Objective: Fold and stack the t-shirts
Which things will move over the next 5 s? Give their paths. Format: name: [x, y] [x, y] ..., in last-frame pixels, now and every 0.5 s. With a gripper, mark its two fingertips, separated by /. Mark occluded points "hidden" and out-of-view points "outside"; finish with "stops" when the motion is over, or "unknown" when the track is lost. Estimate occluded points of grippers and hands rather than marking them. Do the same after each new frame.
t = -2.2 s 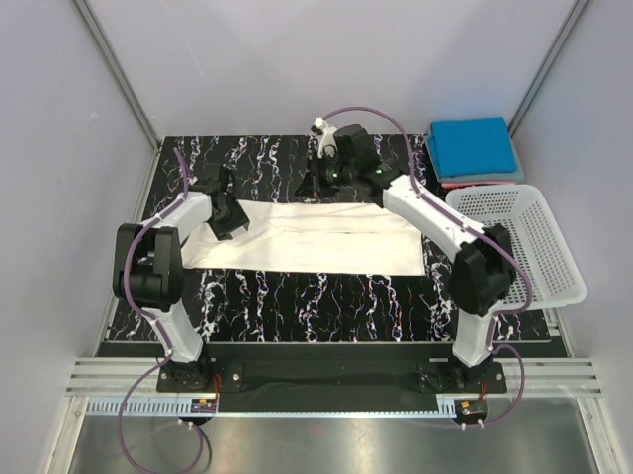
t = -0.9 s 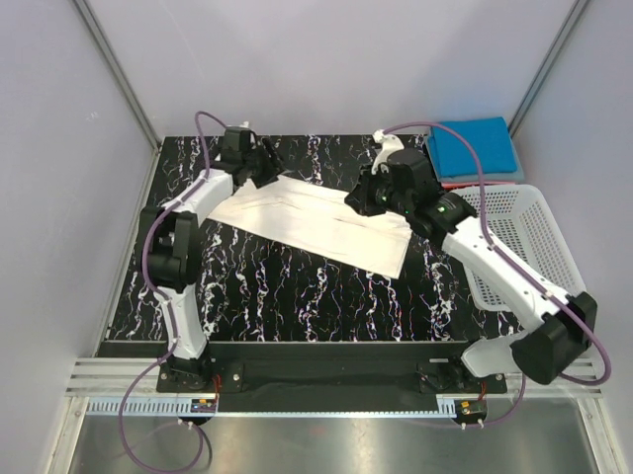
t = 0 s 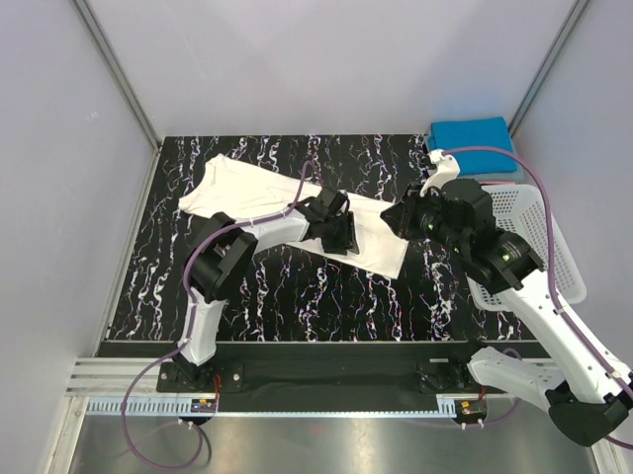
cream t-shirt: [297, 217] [290, 236] [290, 236] [290, 236] [295, 232] [312, 223] [313, 222] [313, 222] [288, 238] stops
robot's left gripper: [346, 253]/[357, 252] [303, 285]/[317, 283] [255, 240]/[272, 234] [241, 197]/[252, 191] [246, 190]/[256, 182] [275, 172]/[285, 164] [281, 188]/[294, 182] [316, 266]/[330, 265] [263, 287]/[280, 285] [287, 292]/[299, 291] [297, 304]/[309, 302]
robot's right gripper: [383, 213]/[385, 213] [380, 216]/[383, 216] [355, 237]/[362, 235] [355, 239]/[361, 238] [343, 231]/[349, 231] [343, 226]/[349, 226] [355, 220]/[362, 220] [373, 238]/[379, 238] [372, 274]/[377, 274] [353, 299]/[359, 300] [348, 310]/[351, 311]

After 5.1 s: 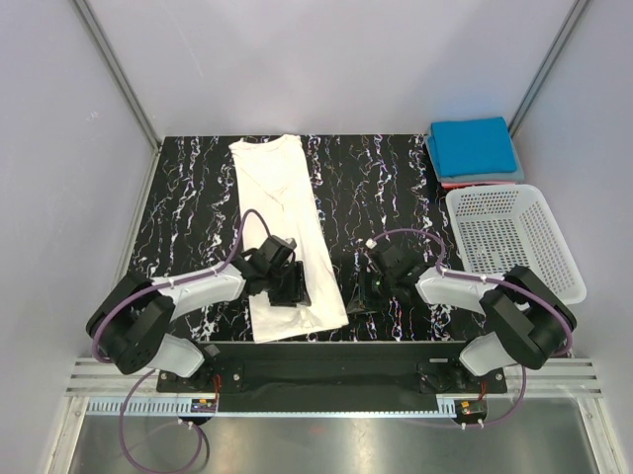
robot's left gripper: [296, 304]/[309, 302] [300, 300]/[310, 299] [313, 312]/[319, 312] [311, 323]/[311, 323] [310, 326]/[310, 326] [299, 323]/[306, 323] [316, 323]/[322, 324] [313, 336]/[316, 336] [310, 336]/[314, 336] [280, 292]/[293, 289] [246, 326]/[270, 314]
robot's right gripper: [348, 311]/[351, 311] [346, 308]/[351, 309] [343, 312]/[350, 313] [346, 322]/[346, 322] [348, 320]/[354, 321] [335, 249]/[342, 251] [316, 225]/[323, 226] [314, 218]/[314, 218] [316, 213]/[320, 213] [345, 247]/[354, 249] [342, 310]/[356, 312]

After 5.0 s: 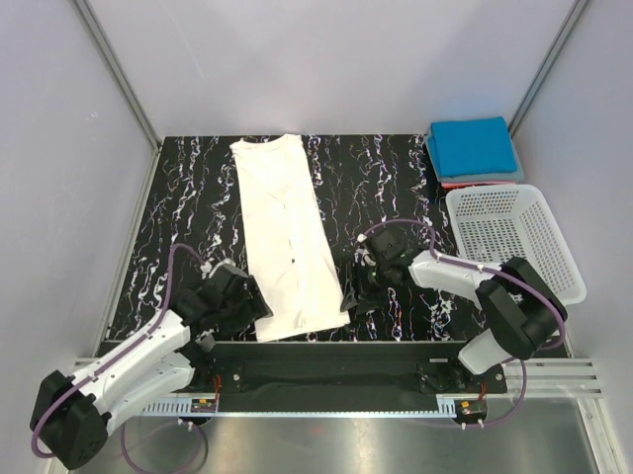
cream t-shirt: [287, 238] [287, 238] [287, 238] [287, 238] [287, 238] [287, 238] [287, 238] [287, 238] [285, 229] [283, 212] [282, 204]
robot's left gripper: [246, 325]/[270, 313] [256, 333]/[268, 325] [260, 335]/[276, 326] [248, 347]/[263, 341] [249, 340]/[262, 332] [248, 340]/[262, 329] [250, 342]/[256, 337] [261, 331]/[261, 331] [255, 302]/[255, 302] [251, 238]/[251, 238] [241, 215]/[241, 215]
robot's right gripper: [342, 308]/[356, 310] [341, 314]/[351, 315] [346, 321]/[347, 321] [347, 323]/[347, 323] [347, 323]/[347, 323] [346, 323]/[346, 323] [345, 323]/[345, 323] [347, 325]/[347, 325] [331, 289]/[331, 289] [326, 223]/[326, 223] [315, 197]/[315, 197]

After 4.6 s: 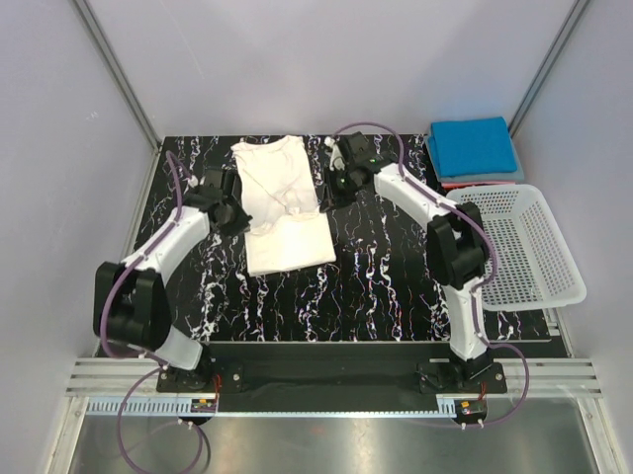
cream t-shirt: [283, 207] [281, 203] [281, 200] [281, 199] [281, 199] [281, 199] [283, 201] [301, 217] [313, 239] stops
robot's left gripper: [247, 228]/[247, 228] [239, 215]/[239, 215] [239, 206]/[239, 206] [227, 210]/[241, 200] [230, 247]/[248, 237] [242, 263]/[253, 256] [252, 259]/[252, 259] [268, 279]/[268, 279] [264, 303]/[273, 300] [287, 264]/[287, 264] [287, 242]/[287, 242]
robot's right gripper: [322, 211]/[322, 211] [317, 192]/[317, 192] [313, 189]/[313, 189] [314, 185]/[325, 183] [321, 211]/[334, 210] [325, 237]/[333, 237] [330, 247]/[330, 247] [348, 274]/[348, 274] [359, 299]/[365, 300] [347, 263]/[347, 263] [337, 248]/[337, 248]

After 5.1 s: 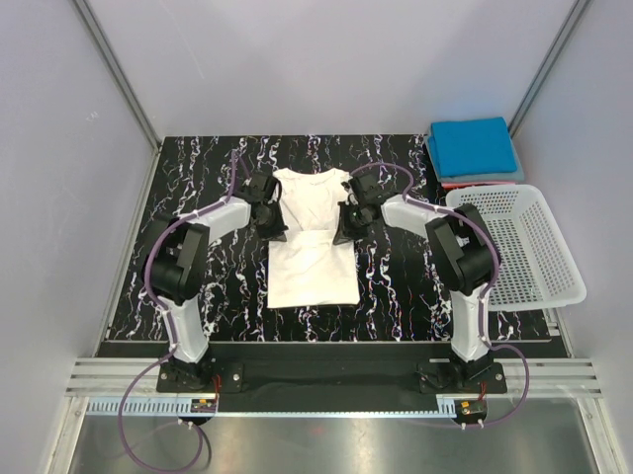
robot's left gripper: [285, 238]/[285, 238] [280, 231]/[280, 231] [276, 229]/[276, 229] [276, 213]/[276, 213] [274, 219]/[274, 219] [262, 240]/[262, 240] [257, 276]/[269, 272] [262, 292]/[276, 287] [269, 290]/[278, 286] [271, 289]/[271, 289] [264, 294]/[274, 290]
robot's right gripper: [336, 243]/[336, 243] [340, 233]/[340, 233] [342, 234]/[342, 234] [341, 229]/[341, 229] [319, 225]/[319, 225] [314, 238]/[314, 238] [320, 232]/[322, 233] [348, 269]/[360, 272] [353, 284]/[363, 287] [357, 292]/[357, 292] [353, 292]/[360, 294]

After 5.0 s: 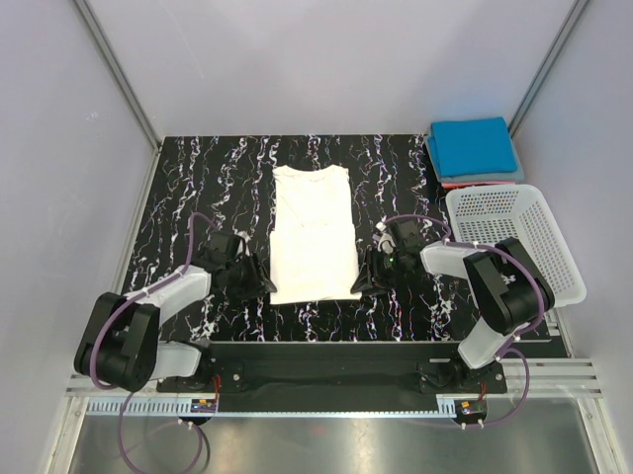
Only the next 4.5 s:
cream t-shirt: [315, 236] [315, 236] [315, 236] [316, 237] [317, 241] [320, 250] [324, 252] [322, 230] [320, 218] [315, 210]
robot's left gripper: [265, 294]/[275, 289] [271, 291]/[281, 286] [271, 291]/[283, 285] [275, 293]/[282, 289] [281, 295]/[284, 294] [280, 311]/[280, 311] [284, 301]/[284, 301] [286, 250]/[286, 250] [285, 194]/[285, 194] [280, 179]/[284, 175]
robot's right gripper: [353, 292]/[360, 294] [351, 291]/[358, 295] [358, 295]/[358, 295] [359, 296]/[359, 296] [360, 296]/[360, 296] [371, 312]/[371, 312] [375, 308]/[375, 308] [368, 254]/[368, 254] [361, 192]/[361, 192] [349, 180]/[353, 182]

